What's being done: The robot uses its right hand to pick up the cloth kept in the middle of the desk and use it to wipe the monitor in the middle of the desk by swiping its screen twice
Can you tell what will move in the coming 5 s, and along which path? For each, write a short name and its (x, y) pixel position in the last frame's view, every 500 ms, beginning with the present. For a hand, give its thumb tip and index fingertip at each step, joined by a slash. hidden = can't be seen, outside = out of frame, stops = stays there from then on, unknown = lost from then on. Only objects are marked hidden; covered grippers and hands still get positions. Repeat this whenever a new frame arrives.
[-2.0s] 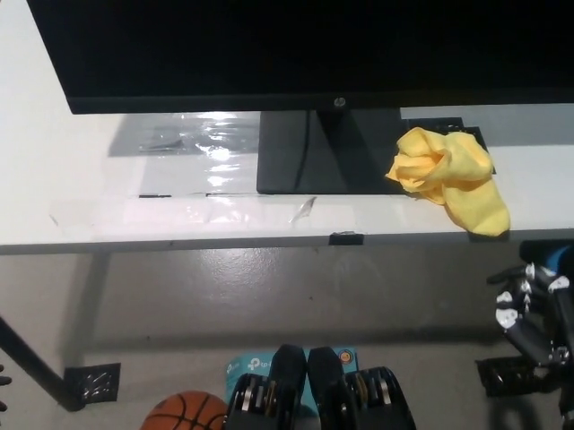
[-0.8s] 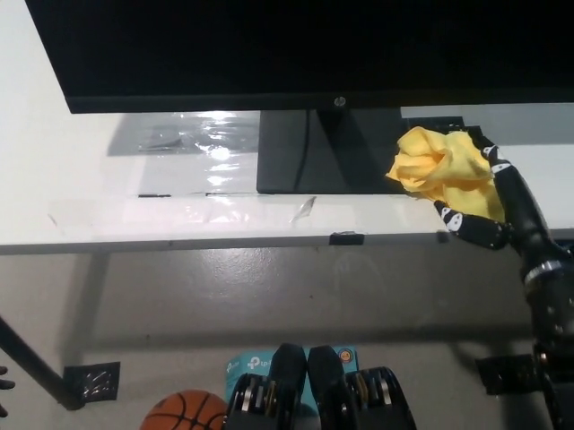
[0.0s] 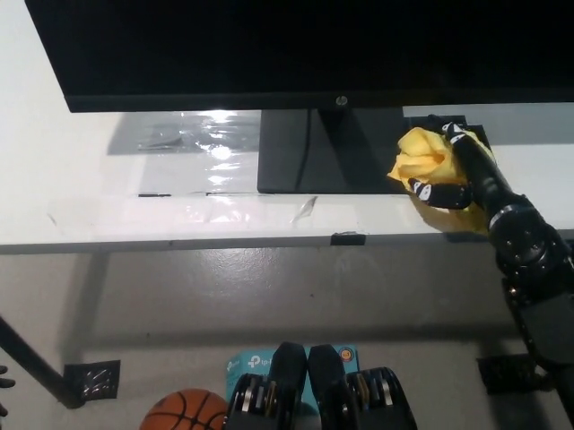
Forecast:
yellow cloth: (448, 177) (447, 186) (447, 186) (457, 175) (459, 179) (455, 184) (457, 192) (455, 192) (446, 191) (476, 172) (513, 9)
right robot hand: (411, 181)/(438, 125) (436, 162)/(425, 169) (439, 167)/(427, 166) (417, 205)/(417, 144) (413, 215)/(413, 160) (424, 189)/(435, 152) (425, 191)/(412, 189) (431, 177)/(420, 174) (447, 150)/(451, 133) (515, 103)/(525, 97) outside
left robot hand: (6, 369)/(14, 383) (5, 366)/(13, 383) (10, 366)/(18, 379) (13, 365)/(20, 382) (12, 360)/(20, 374) (7, 373)/(15, 389) (4, 383)/(12, 395) (8, 387)/(16, 397) (9, 391)/(16, 402) (9, 397)/(16, 408) (0, 412)/(4, 421)

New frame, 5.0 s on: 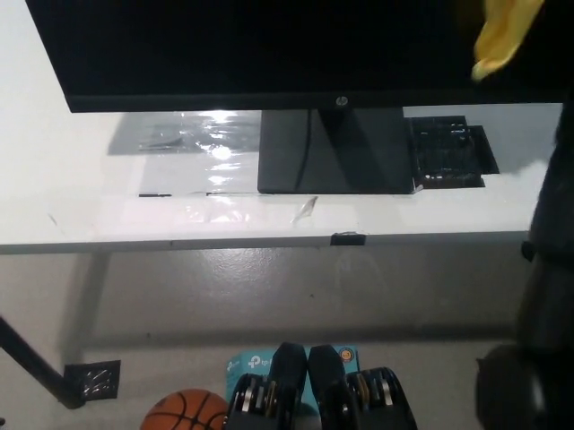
yellow cloth: (513, 9) (498, 0) (457, 0) (361, 38) (187, 38) (181, 54) (249, 50) (324, 40) (500, 70) (518, 82) (485, 45)
black computer monitor: (334, 56) (334, 56) (334, 56) (334, 56) (334, 56) (334, 56) (334, 56) (344, 53) (335, 51) (335, 51) (321, 50)
right robot hand: outside outside outside (316, 0)/(336, 0) (146, 0)/(166, 0) (191, 0)/(202, 0) (253, 0)/(265, 0) (370, 0)/(384, 0) (535, 0)/(547, 0) (556, 0)/(569, 0) (491, 0)/(510, 0)
left robot hand: (0, 412)/(4, 421) (6, 415)/(11, 428) (3, 413)/(13, 417) (6, 409)/(23, 415) (14, 411)/(31, 417) (13, 415)/(30, 421) (9, 422)/(25, 427) outside outside outside (5, 423)/(22, 427)

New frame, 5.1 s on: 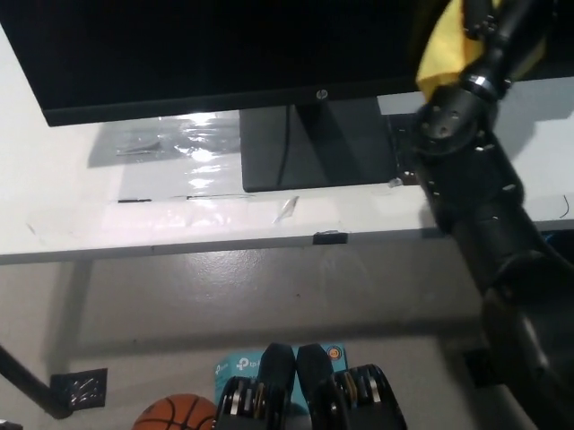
yellow cloth: (478, 38) (369, 37) (254, 52) (228, 72) (374, 99) (439, 132) (439, 151) (442, 156) stops
black computer monitor: (318, 49) (322, 48) (336, 48) stops
right robot hand: (478, 0)/(498, 0) (363, 0)/(384, 0) (240, 0)/(255, 0) (227, 3)/(242, 1) (402, 18)/(409, 7) (464, 70)/(464, 58) (433, 129)/(420, 120) (408, 183)/(394, 152) (407, 225)/(396, 145) (429, 243)/(425, 147) (459, 254)/(472, 163)
left robot hand: (5, 423)/(22, 427) (10, 419)/(27, 425) (16, 415)/(33, 421) (16, 412)/(33, 418) (7, 413)/(23, 418) (2, 414)/(16, 418) outside outside outside outside outside

